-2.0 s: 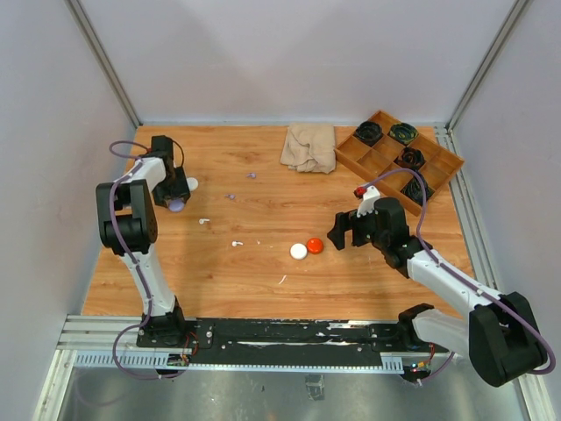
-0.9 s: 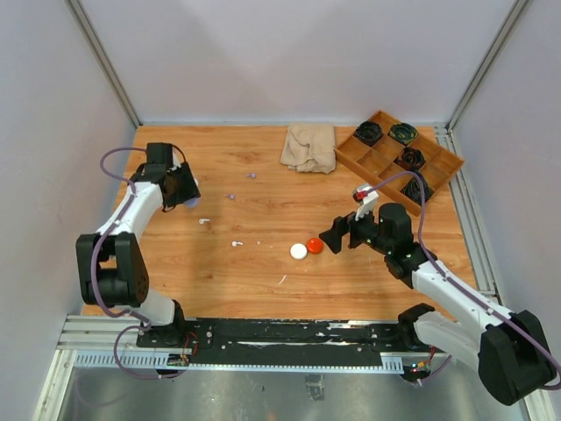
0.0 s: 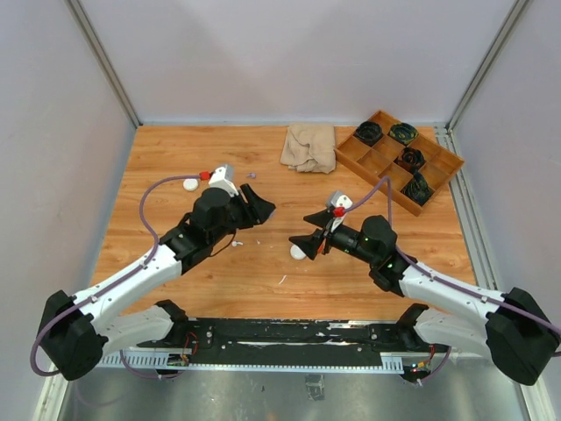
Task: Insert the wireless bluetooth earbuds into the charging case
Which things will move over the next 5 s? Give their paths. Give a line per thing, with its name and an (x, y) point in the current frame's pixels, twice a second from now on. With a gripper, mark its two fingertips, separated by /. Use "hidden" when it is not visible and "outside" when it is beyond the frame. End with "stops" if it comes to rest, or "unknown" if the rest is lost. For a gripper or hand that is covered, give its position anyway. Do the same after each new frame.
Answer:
lavender charging case: (266, 213) (282, 210) (290, 211) (290, 213) (294, 216) (298, 220) (296, 224) (296, 226) stops
robot's left gripper: (259, 207)/(273, 204) (277, 207)/(291, 205) (285, 209)/(298, 207) (283, 212)/(302, 209) (276, 203)/(294, 213) (282, 210)/(291, 225) (291, 220)/(293, 226) (290, 222)/(292, 228) (291, 224)/(293, 230) (291, 225)/(293, 231) (286, 216)/(295, 233)
robot's right gripper: (290, 237)/(303, 218) (287, 224)/(296, 213) (287, 219)/(292, 211) (288, 220)/(293, 214) (297, 221)/(299, 215) (299, 224)/(300, 217) (297, 229)/(297, 222) (296, 234)/(296, 224) (295, 238)/(295, 228) stops

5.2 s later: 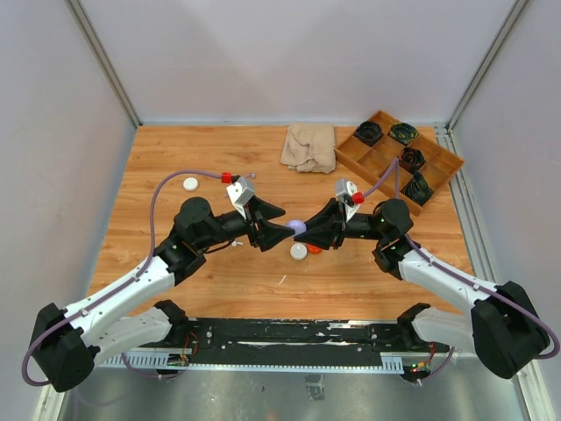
robot's left gripper: (285, 211)/(294, 229) (280, 201)/(293, 217) (258, 195)/(276, 203) (231, 189)/(252, 190) (227, 185)/(246, 184) (227, 192)/(245, 191) (228, 199)/(243, 198) (222, 196)/(235, 195) (225, 197)/(235, 196) stops
robot's right gripper: (294, 238)/(294, 231) (296, 239)/(295, 232) (299, 236)/(300, 230) (304, 239)/(306, 232) (303, 239)/(305, 232) (303, 240)/(305, 234) stops

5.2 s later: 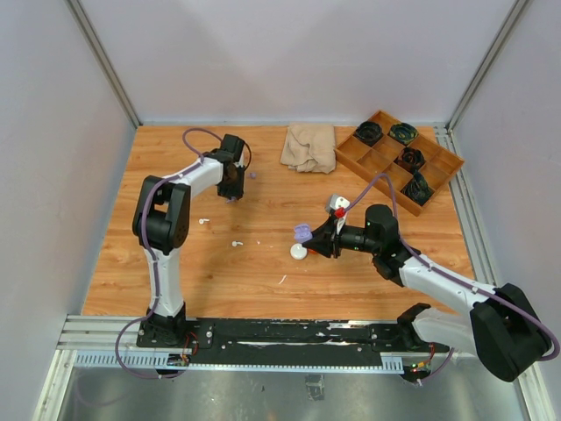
lavender charging case: (302, 233) (302, 233) (302, 232) (303, 229) (304, 223) (304, 214) (304, 208) (307, 204) stops
lavender earbud: (231, 200) (232, 201) (232, 202) (236, 207) hidden hidden hidden (300, 204) (305, 205) (308, 205) (309, 206)
robot's left gripper: (230, 197)/(238, 198) (230, 199)/(237, 200) (232, 199)/(236, 200) (236, 203)/(240, 203) (258, 195)/(262, 195) (276, 196)/(280, 196) (288, 203)/(291, 202) (295, 201)/(297, 200) (301, 199)/(303, 199) stops
robot's right gripper: (303, 244)/(305, 238) (303, 243)/(305, 238) (302, 243)/(304, 237) (302, 240)/(305, 233) (303, 236)/(306, 229) (301, 225)/(304, 218) (302, 216)/(306, 208) stops

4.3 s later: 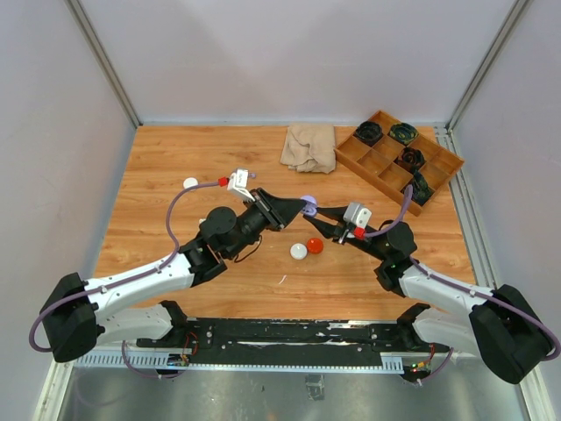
lavender charging case: (309, 206) (310, 206) (311, 207) (319, 209) (323, 216) (323, 216) (323, 217) (323, 217) (323, 217) (322, 219) (321, 221)
lavender earbud: (307, 205) (309, 206) (309, 206) (316, 209) (321, 216) (321, 217) (321, 218) (321, 218) (321, 218) (320, 220) (319, 222)
lavender earbud: (252, 175) (252, 175) (252, 175) (252, 175) hidden (252, 175) hidden hidden hidden hidden (246, 207)
robot's left gripper: (302, 200)/(305, 200) (304, 202)/(306, 201) (298, 202)/(305, 201) (282, 192)/(299, 191) (261, 175)/(280, 177) (249, 164)/(266, 169) (249, 170)/(263, 176) (248, 172)/(259, 178) (252, 176)/(258, 180) (255, 176)/(258, 178) (250, 191)/(254, 192)
robot's right gripper: (304, 214)/(308, 207) (306, 215)/(310, 208) (307, 215)/(311, 208) (315, 217)/(320, 211) (321, 225)/(325, 218) (320, 225)/(324, 219) stops

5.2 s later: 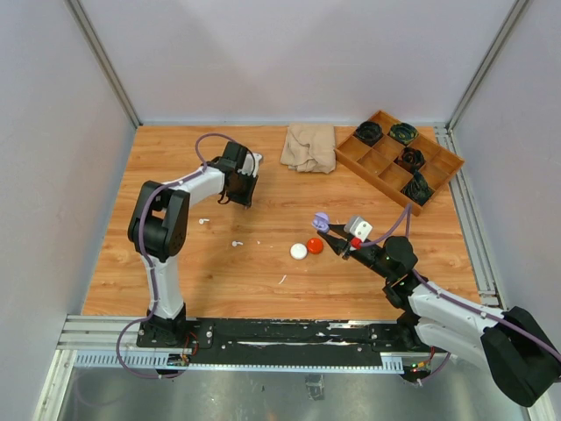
lavender charging case: (321, 222) (320, 223) (320, 223) (320, 223) (320, 223) (320, 223) (317, 223) (312, 219) (307, 211) stops
lavender earbud: (318, 223) (317, 224) (317, 224) (317, 224) (317, 224) (317, 224) (315, 224) (309, 221) (304, 213) (303, 211) hidden
robot's left gripper: (247, 204)/(251, 205) (242, 205)/(251, 207) (243, 203)/(253, 205) (245, 203)/(254, 204) (250, 204)/(256, 205) (251, 204)/(255, 205) (252, 212)/(256, 213) (262, 201)/(267, 202) (282, 193)/(287, 195) (300, 198)/(304, 200) (307, 200)/(311, 202)
robot's right gripper: (318, 230)/(322, 224) (318, 231)/(322, 225) (317, 230)/(322, 224) (317, 230)/(322, 224) (318, 231)/(322, 224) (318, 230)/(322, 224) (316, 232)/(320, 226) (310, 228)/(314, 222) (304, 221)/(308, 215) stops

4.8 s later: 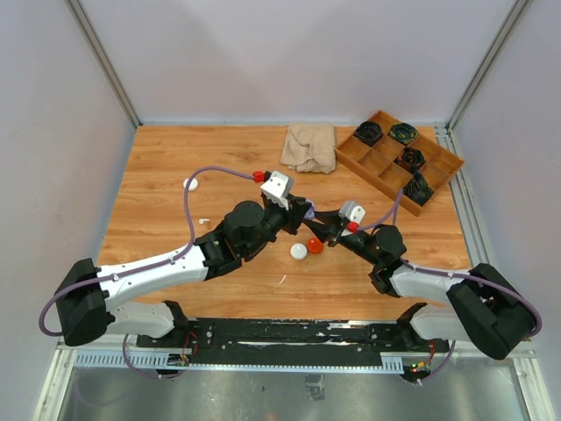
lavender charging case: (307, 210) (308, 209) (308, 209) (308, 211) (307, 213) (306, 214) (305, 214) (305, 212) (302, 218) (300, 226) (306, 224)
robot's left gripper: (306, 200)/(311, 202) (307, 198)/(311, 201) (308, 200)/(312, 203) (310, 204)/(314, 208) (309, 207)/(317, 216) (310, 214)/(318, 224) (298, 211)/(310, 226) (281, 200)/(296, 212) (295, 209)/(304, 221) (300, 210)/(305, 222) (289, 205)/(297, 216)
robot's right gripper: (302, 218)/(306, 212) (302, 217)/(306, 211) (302, 218)/(306, 211) (302, 220)/(306, 213) (301, 223)/(305, 216) (300, 226)/(303, 219) (302, 225)/(305, 218) (302, 222)/(305, 215) (298, 225)/(300, 218) (296, 233)/(297, 226) (305, 232)/(307, 227)

